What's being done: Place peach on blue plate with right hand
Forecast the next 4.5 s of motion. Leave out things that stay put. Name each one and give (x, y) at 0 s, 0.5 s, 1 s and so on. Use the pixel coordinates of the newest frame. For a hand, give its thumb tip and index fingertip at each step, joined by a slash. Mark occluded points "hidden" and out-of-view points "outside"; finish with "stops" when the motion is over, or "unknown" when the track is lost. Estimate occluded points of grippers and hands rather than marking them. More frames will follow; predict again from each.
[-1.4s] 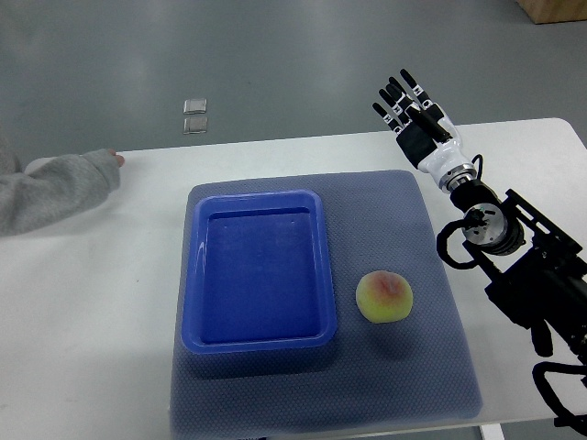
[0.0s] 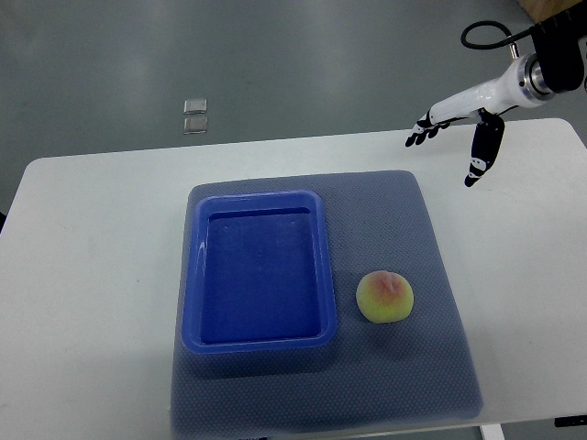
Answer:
yellow-red peach: (384, 296) (384, 296) (384, 296) (385, 299) (389, 273) (400, 177) (370, 138) (276, 202) (270, 239) (268, 254)
right robot hand: (468, 184)/(408, 144) (440, 238)/(381, 195) (413, 291)/(354, 247) (400, 320)/(349, 279) (399, 300)/(358, 263) (410, 206)/(364, 170) (381, 167)/(332, 133) (282, 225)/(246, 197) (275, 261)/(242, 235) (281, 271)/(238, 235)

